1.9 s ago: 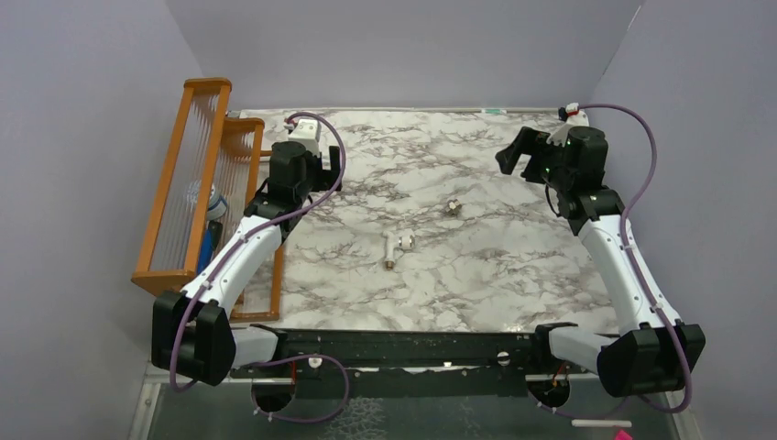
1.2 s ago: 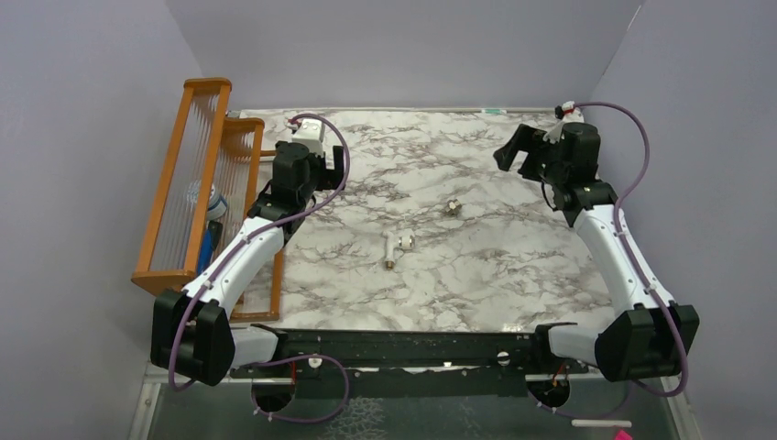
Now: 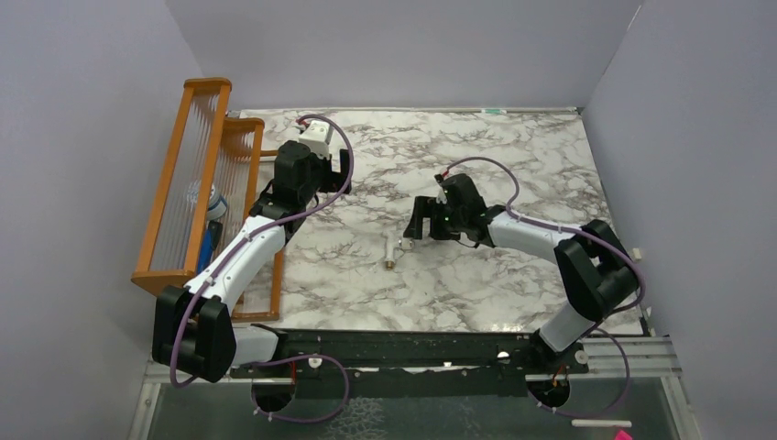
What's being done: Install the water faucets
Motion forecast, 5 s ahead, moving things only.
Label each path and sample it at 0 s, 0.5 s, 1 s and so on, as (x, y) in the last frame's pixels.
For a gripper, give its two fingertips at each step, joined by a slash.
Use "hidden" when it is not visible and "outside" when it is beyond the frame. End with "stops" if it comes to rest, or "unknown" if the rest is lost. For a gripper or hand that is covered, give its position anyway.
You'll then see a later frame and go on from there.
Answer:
white faucet with chrome knob: (397, 249) (397, 249) (397, 249) (398, 248) (403, 236) (411, 223) (417, 215) (419, 215) (419, 215) (416, 200) (419, 187)
robot's left gripper: (318, 163)/(352, 170) (319, 163)/(353, 170) (320, 163)/(354, 171) (321, 163)/(355, 171) (330, 166)/(362, 177) (371, 167)/(391, 187) (403, 185)/(408, 208) (409, 206)/(411, 220) (414, 216)/(414, 221) (411, 203)/(413, 210) (415, 185)/(417, 193)
robot's right gripper: (405, 235)/(430, 235) (397, 238)/(420, 239) (396, 241)/(414, 241) (398, 243)/(411, 242) (401, 231)/(413, 228) (412, 215)/(423, 204) (419, 209)/(427, 193) (419, 213)/(426, 196) (419, 213)/(426, 196) (427, 221)/(445, 185) (421, 222)/(437, 186)

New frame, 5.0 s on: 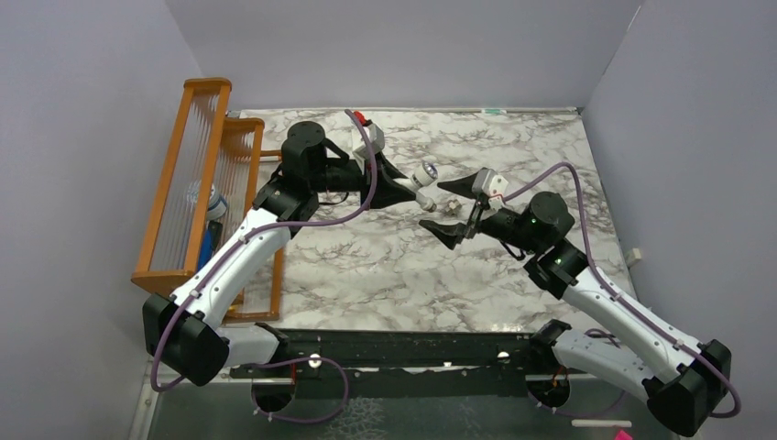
robot's left gripper: (416, 186)/(417, 194) (417, 191)/(417, 199) (418, 185)/(418, 207) (421, 196)/(420, 219) (422, 201)/(421, 216) (423, 204)/(422, 214) (423, 205)/(422, 212) (421, 197)/(422, 205) (422, 199)/(422, 207) (422, 202)/(422, 209) (422, 206)/(422, 214)
robot's right gripper: (420, 220)/(435, 185) (413, 212)/(419, 195) (418, 204)/(422, 192) (419, 207)/(422, 195) (420, 213)/(422, 201) (419, 216)/(420, 203) (419, 216)/(420, 204) (432, 227)/(445, 199) (422, 217)/(435, 192) (420, 215)/(424, 204) (418, 218)/(423, 197)

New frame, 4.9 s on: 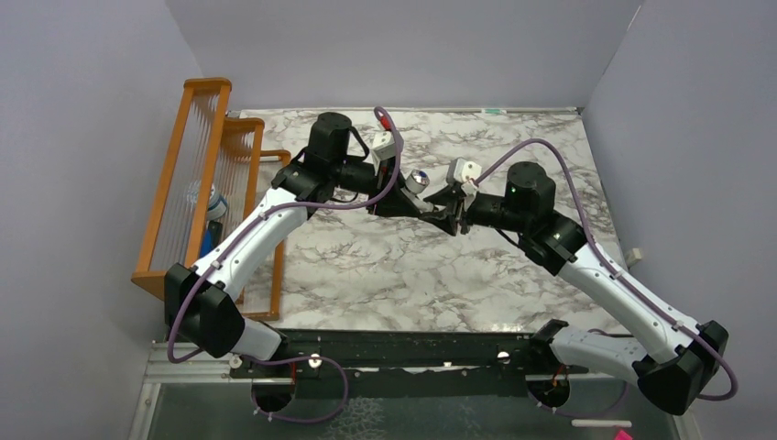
robot's right gripper: (419, 214)/(422, 200) (420, 221)/(425, 199) (423, 222)/(426, 208) (425, 215)/(426, 210) (426, 218)/(427, 211) (429, 220)/(431, 212) (434, 221)/(435, 213) stops

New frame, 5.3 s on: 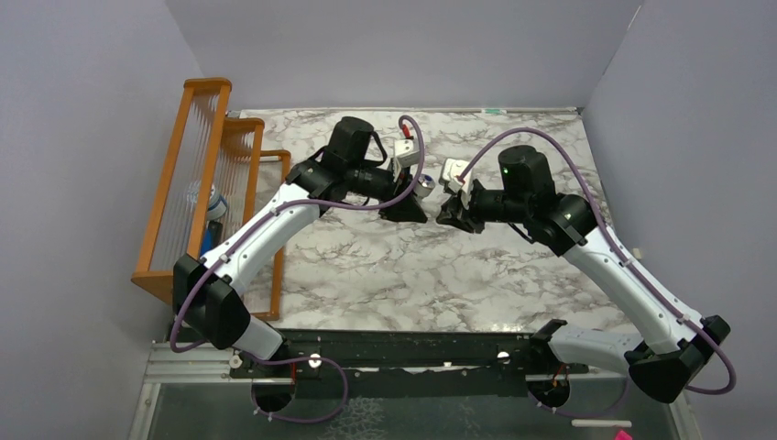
white faucet with chrome knob: (422, 196) (420, 197) (419, 190) (390, 175) (379, 171) stops
small metal pipe fitting: hidden hidden (453, 208) hidden hidden (453, 208) (453, 209) (455, 222) (457, 230) stops
robot's left gripper: (429, 212)/(429, 218) (427, 214)/(429, 220) (424, 200)/(426, 207) (387, 186)/(391, 190) stops
robot's right gripper: (436, 218)/(438, 211) (434, 220)/(436, 213) (449, 194)/(463, 181) (446, 211)/(466, 208) (445, 190)/(465, 187) (445, 202)/(462, 197) (450, 205)/(460, 203) (453, 225)/(462, 226) (450, 227)/(470, 230) (441, 226)/(463, 222) (439, 234)/(454, 231)

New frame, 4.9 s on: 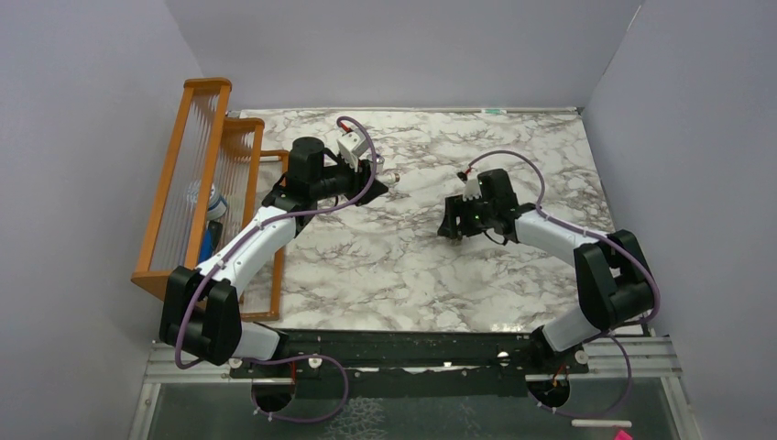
white faucet with chrome knob: (380, 173) (380, 173) (381, 173) (381, 174) (381, 174) (381, 174) (384, 166) (382, 153) (384, 182) (387, 181) (388, 173)
small metal pipe fitting: (456, 235) hidden hidden hidden hidden hidden (452, 182) (441, 190) (442, 198) (430, 195) (425, 194)
robot's left gripper: (384, 182)/(388, 187) (384, 183)/(388, 187) (384, 184)/(389, 188) (384, 184)/(389, 189) (385, 185)/(389, 189) (385, 185)/(389, 189) (389, 179)/(393, 184) (392, 163)/(395, 169) (394, 193)/(394, 201) (396, 195)/(396, 201) (400, 188)/(401, 193)
robot's right gripper: (438, 232)/(456, 228) (442, 247)/(460, 244) (439, 248)/(462, 246) (443, 244)/(465, 241) (444, 244)/(462, 241) (445, 241)/(459, 239) (444, 192)/(459, 186) (434, 198)/(444, 179) (437, 208)/(442, 187) (427, 203)/(431, 183) (423, 200)/(426, 183)

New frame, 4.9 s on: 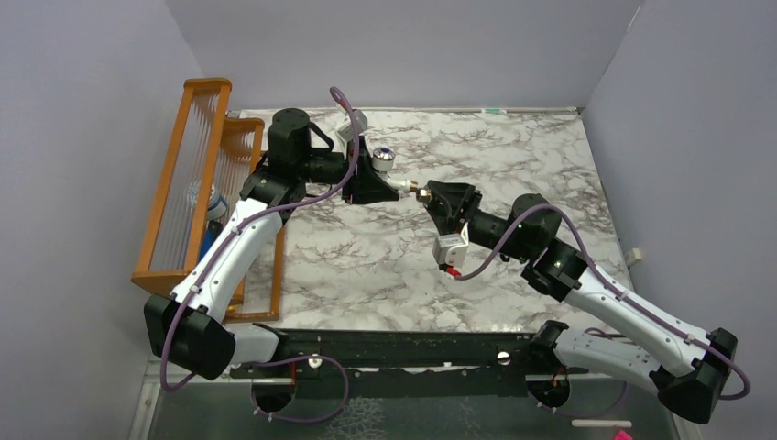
white faucet with chrome knob: (388, 174) (388, 173) (388, 174) (388, 176) (387, 177) (388, 183) (388, 188) (388, 193) (386, 197) stops
small metal pipe fitting: (425, 194) (423, 191) (423, 187) (419, 189) (417, 192) (417, 198) (417, 205) (417, 211) (415, 216) stops
robot's left gripper: (400, 188)/(400, 194) (401, 186)/(401, 192) (400, 188)/(401, 194) (398, 191)/(399, 196) (396, 192)/(397, 198) (396, 195)/(397, 200) (399, 204)/(399, 210) (398, 207)/(397, 214) (396, 211)/(395, 218) stops
robot's right gripper: (423, 201)/(426, 184) (422, 198)/(425, 182) (422, 193)/(425, 176) (420, 196)/(421, 178) (418, 201)/(418, 181) (416, 205)/(418, 185) (419, 217)/(420, 196) (415, 223)/(418, 201) (414, 229)/(415, 208) (413, 233)/(414, 215) (415, 232)/(413, 217)

